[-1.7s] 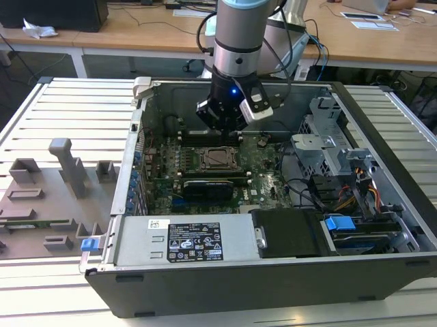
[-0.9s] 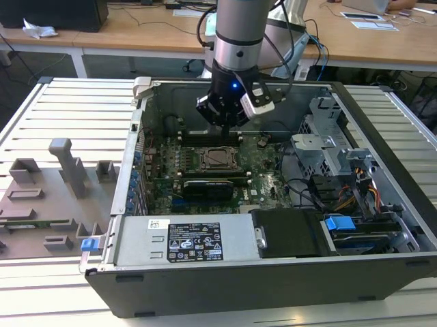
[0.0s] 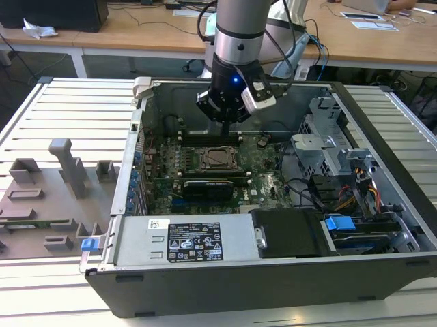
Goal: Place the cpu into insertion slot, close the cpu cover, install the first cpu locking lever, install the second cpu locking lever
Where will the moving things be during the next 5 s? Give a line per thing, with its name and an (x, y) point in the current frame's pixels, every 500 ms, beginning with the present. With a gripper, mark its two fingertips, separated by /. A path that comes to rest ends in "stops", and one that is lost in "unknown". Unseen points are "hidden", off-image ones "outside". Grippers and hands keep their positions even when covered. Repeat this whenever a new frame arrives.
gripper: (225, 135)/(224, 135) (225, 133)/(225, 133) (225, 130)/(225, 130) (226, 123)/(226, 123) (226, 120)/(226, 120) (227, 117)/(226, 117) (227, 117)/(226, 117) (227, 117)/(226, 117) (227, 117)/(227, 117) (231, 117)/(231, 117) (233, 118)/(233, 118)

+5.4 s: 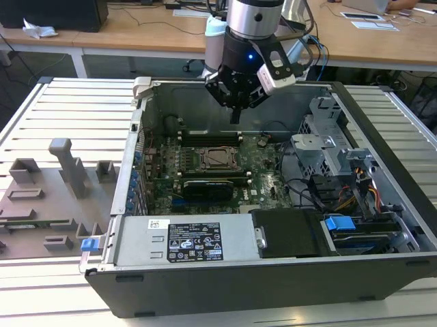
gripper: (234, 123)/(234, 123) (235, 127)/(235, 127) (235, 129)/(235, 129) (235, 130)/(235, 130) (235, 132)/(235, 132) (235, 133)/(234, 133) (234, 134)/(234, 134) (234, 137)/(234, 137) (234, 139)/(234, 139) (234, 141)/(234, 141) (234, 143)/(234, 143)

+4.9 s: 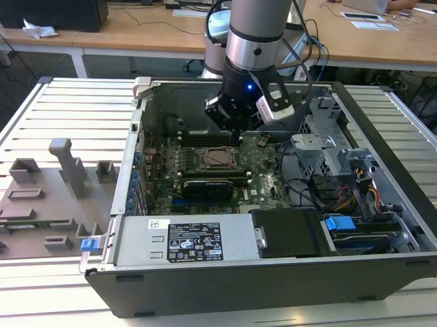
gripper: (234, 143)/(234, 143) (234, 144)/(234, 144) (234, 146)/(234, 146) (234, 148)/(234, 148) (234, 151)/(233, 151) (234, 153)/(234, 153) (235, 158)/(235, 158) (235, 160)/(235, 160) (234, 164)/(234, 164) (233, 158)/(233, 158) (233, 159)/(232, 159)

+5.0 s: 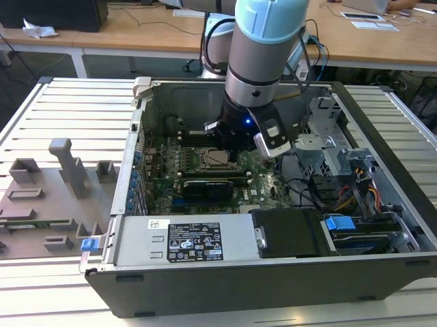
gripper: (233, 159)/(232, 159) (232, 160)/(232, 160) (232, 162)/(231, 162) (232, 163)/(231, 163) (231, 165)/(231, 165) (231, 168)/(231, 168) (227, 167)/(227, 167) (222, 166)/(222, 166) (213, 167)/(212, 167) (206, 169)/(206, 169) (203, 170)/(202, 170)

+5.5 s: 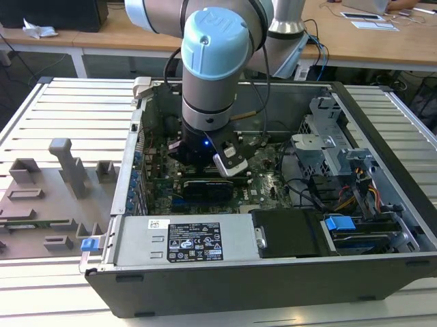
gripper: (200, 171)/(200, 171) (199, 171)/(199, 171) (198, 170)/(198, 170) (198, 168)/(198, 168) (199, 167)/(199, 167) (199, 161)/(199, 161) (199, 162)/(199, 162) (200, 162)/(199, 162) (209, 158)/(209, 158) (218, 157)/(218, 157) (218, 154)/(218, 154)

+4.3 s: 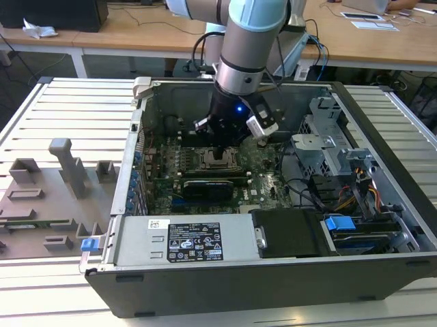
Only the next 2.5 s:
gripper: (218, 157)/(217, 157) (218, 156)/(218, 156) (219, 153)/(218, 153) (219, 150)/(219, 150) (219, 147)/(219, 147) (219, 142)/(219, 142)

